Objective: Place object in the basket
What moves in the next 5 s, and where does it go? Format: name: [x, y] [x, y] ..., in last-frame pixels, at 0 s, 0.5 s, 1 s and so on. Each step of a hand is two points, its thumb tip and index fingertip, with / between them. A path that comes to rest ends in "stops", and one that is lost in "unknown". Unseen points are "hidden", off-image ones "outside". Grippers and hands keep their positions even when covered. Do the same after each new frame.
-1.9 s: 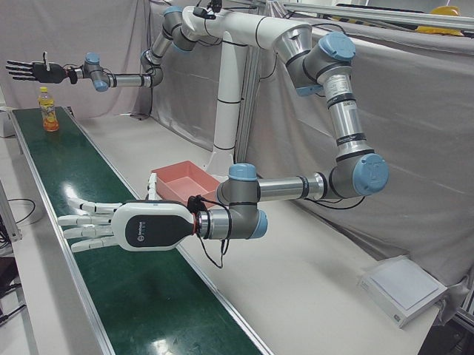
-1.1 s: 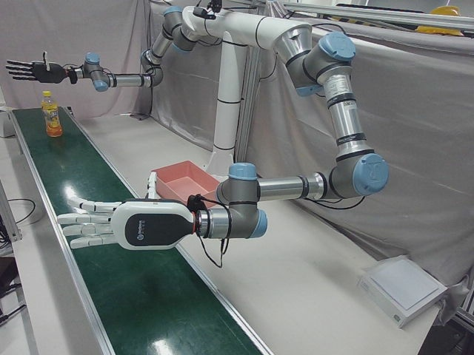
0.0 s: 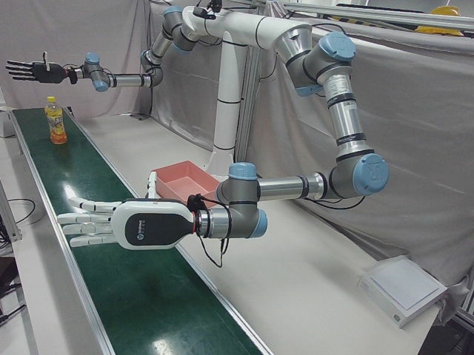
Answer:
orange drink bottle with yellow cap: [56, 121] [58, 125] [60, 128] [62, 132] [65, 136] [68, 140] [70, 144] [73, 148] [77, 153] [80, 158] [83, 163]
right robot hand: [153, 173]/[70, 199] [153, 173]/[70, 200] [153, 174]/[70, 200] [153, 175]/[70, 203] [153, 176]/[70, 205] [154, 177]/[70, 208] [155, 178]/[70, 210] [146, 172]/[60, 201] [134, 162]/[47, 186] [125, 156]/[37, 176] [126, 160]/[42, 181]

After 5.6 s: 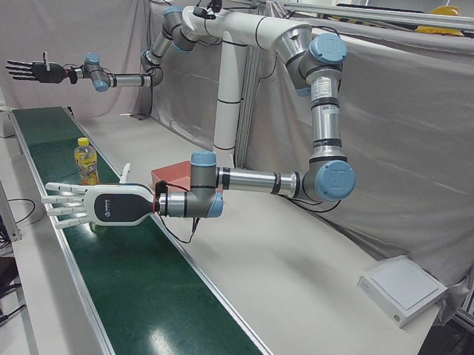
orange drink bottle with yellow cap: [87, 169] [91, 175] [96, 181] [100, 187] [104, 193] [109, 187] [115, 174] [127, 164] [145, 156] [158, 150] [164, 147]
right robot hand: [128, 164]/[47, 186] [128, 165]/[48, 187] [127, 166]/[49, 189] [127, 166]/[52, 188] [126, 165]/[56, 186] [123, 158]/[67, 176] [120, 148]/[83, 161] [127, 141]/[102, 151] [146, 136]/[126, 143] [162, 131]/[142, 138] [174, 128]/[149, 135]

